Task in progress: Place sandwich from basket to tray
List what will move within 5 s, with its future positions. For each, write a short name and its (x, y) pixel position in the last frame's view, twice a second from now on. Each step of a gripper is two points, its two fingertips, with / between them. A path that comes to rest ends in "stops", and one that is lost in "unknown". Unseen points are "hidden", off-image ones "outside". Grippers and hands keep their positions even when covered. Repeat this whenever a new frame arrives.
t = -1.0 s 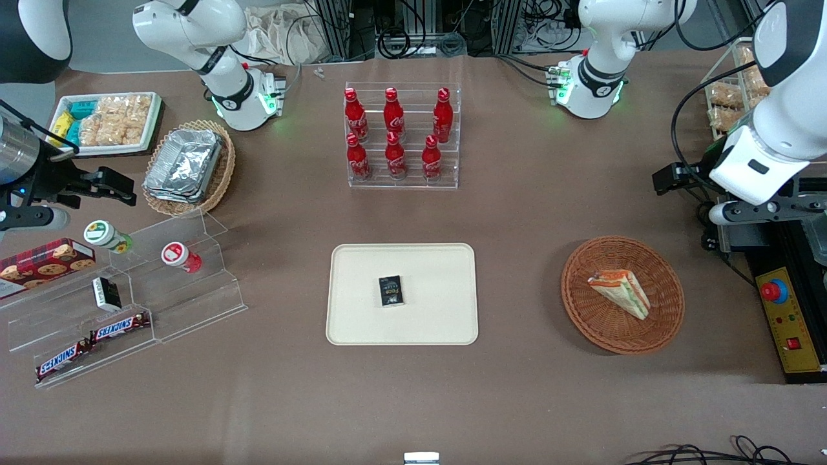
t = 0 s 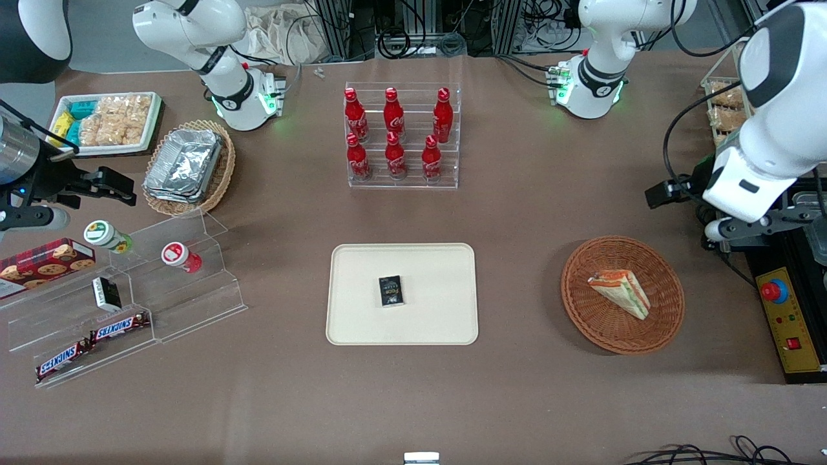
wrapped triangular sandwich: (622, 292) (622, 292) (622, 292) (622, 292) (622, 292) (621, 284) (557, 263) (492, 257) (477, 268) (461, 279) (461, 279)
gripper: (653, 212)/(701, 203) (635, 249)/(674, 232) (621, 281)/(652, 261) (609, 296)/(633, 273) (615, 304)/(633, 280) (626, 289)/(635, 279) (543, 258)/(550, 255) (474, 251)/(482, 251) (456, 267)/(464, 268) (453, 273)/(471, 275) (473, 293)/(511, 287)

